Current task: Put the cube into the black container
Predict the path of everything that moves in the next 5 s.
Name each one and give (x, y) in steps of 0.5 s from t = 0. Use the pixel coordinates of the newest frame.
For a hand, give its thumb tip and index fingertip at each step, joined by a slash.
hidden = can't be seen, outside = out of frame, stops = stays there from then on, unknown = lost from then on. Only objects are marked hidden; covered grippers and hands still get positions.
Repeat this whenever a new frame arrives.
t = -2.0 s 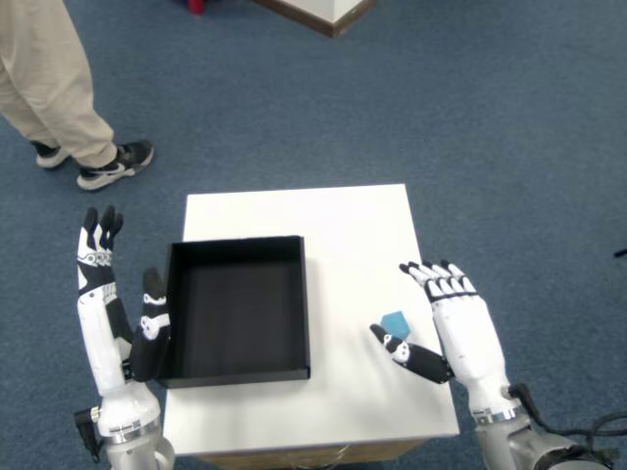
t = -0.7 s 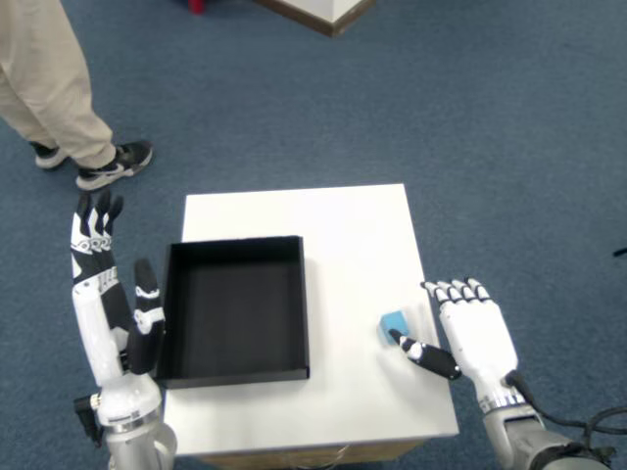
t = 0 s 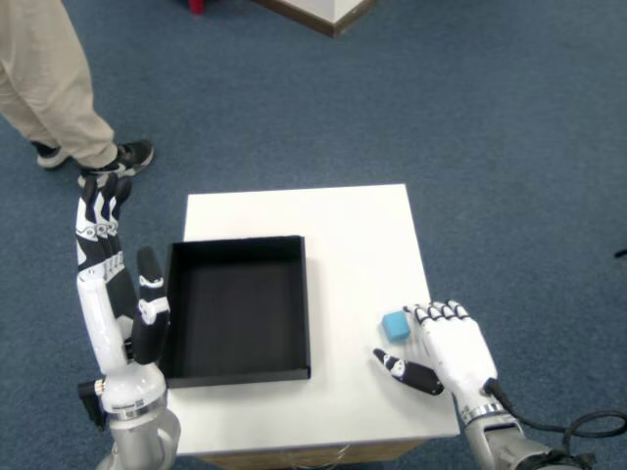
blue cube: (395, 327) (394, 330) (392, 332) (393, 331) (395, 330) (395, 330) (395, 330) (391, 331) (388, 332) (385, 334) (382, 336)
left robot hand: (145, 251)/(91, 180) (151, 247)/(96, 176) (154, 247)/(97, 174) (153, 251)/(97, 178) (152, 255)/(97, 182) (154, 255)/(98, 182) (157, 254)/(102, 181) (163, 249)/(109, 178) stops
right robot hand: (376, 352)/(406, 309) (369, 359)/(397, 314) (367, 360)/(393, 315) (377, 351)/(401, 315) (386, 342)/(409, 315) (389, 349)/(410, 324) (393, 350)/(411, 327) (388, 350)/(407, 327) (379, 346)/(397, 323) (369, 343)/(388, 320) (365, 342)/(382, 319)

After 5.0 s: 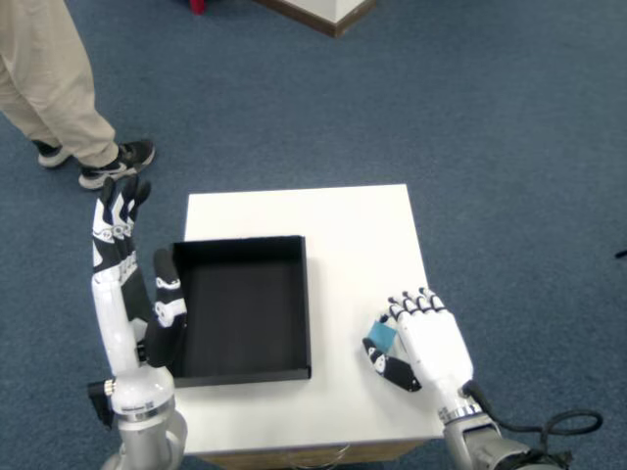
blue cube: (382, 337) (383, 338) (383, 339) (374, 329) (349, 295) (311, 268) (281, 264) (257, 268) (248, 278) (244, 292) (250, 297)
left robot hand: (162, 253)/(109, 181) (157, 250)/(105, 180) (161, 249)/(109, 180) (154, 250)/(99, 180) (143, 249)/(86, 177) (137, 247)/(79, 173) (139, 247)/(82, 169) (148, 251)/(89, 171) (157, 254)/(100, 176) (170, 257)/(115, 180) (184, 261)/(131, 183)
right robot hand: (365, 342)/(382, 319) (367, 343)/(384, 321) (367, 344)/(385, 322) (359, 335)/(377, 312) (336, 304)/(354, 279) (300, 280)/(316, 251) (267, 279)/(284, 244) (245, 285)/(259, 248) (235, 294)/(246, 259) (232, 307)/(240, 274) (238, 313)/(245, 279)

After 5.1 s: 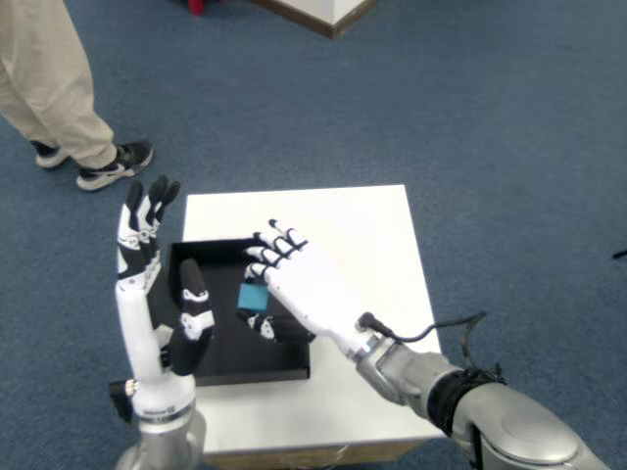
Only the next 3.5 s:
blue cube: (253, 298) (257, 295) (262, 280) (265, 271) stops
left robot hand: (188, 262)/(136, 184) (201, 268)/(150, 191) (205, 270)/(155, 192) (187, 267)/(138, 189) (156, 262)/(104, 186) (126, 258)/(70, 183) (129, 260)/(75, 187) (135, 263)/(82, 191)
right robot hand: (241, 313)/(248, 280) (248, 311)/(253, 278) (248, 312)/(254, 276) (269, 303)/(276, 259) (305, 287)/(314, 231) (341, 271)/(352, 204) (401, 249)/(402, 192) (414, 246)/(412, 200)

